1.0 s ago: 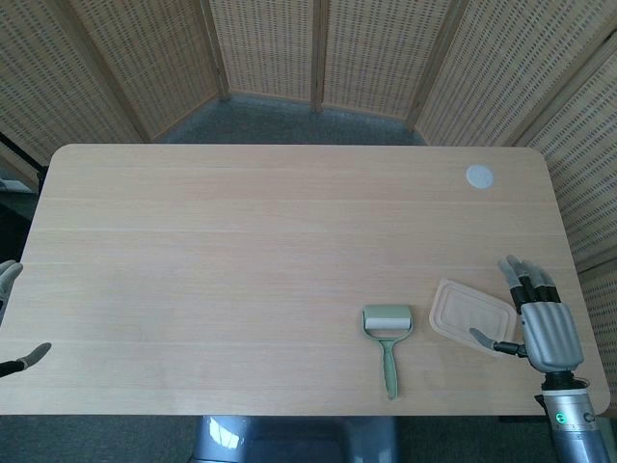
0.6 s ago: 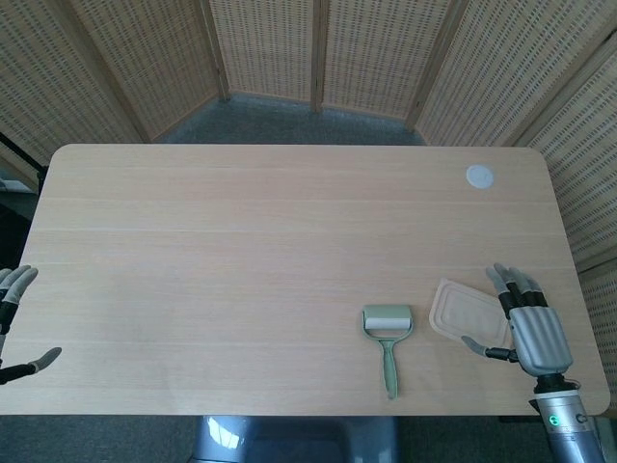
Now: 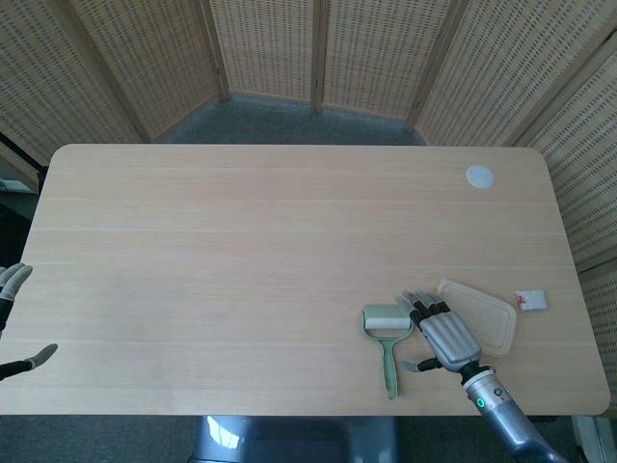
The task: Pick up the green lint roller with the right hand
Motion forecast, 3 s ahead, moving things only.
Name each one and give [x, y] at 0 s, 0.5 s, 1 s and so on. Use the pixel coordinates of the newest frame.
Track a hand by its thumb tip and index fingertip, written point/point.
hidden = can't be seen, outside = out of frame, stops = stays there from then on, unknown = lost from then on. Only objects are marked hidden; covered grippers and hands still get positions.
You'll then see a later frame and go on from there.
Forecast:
green lint roller: [388, 341] [388, 341] [388, 341] [387, 342] [382, 340] [368, 317] [347, 275]
right robot hand: [403, 364]/[396, 297] [384, 357]/[376, 295] [383, 343]/[372, 287] [385, 344]/[375, 300] [384, 342]/[376, 299] [372, 320]/[362, 272] [351, 279]/[341, 227]

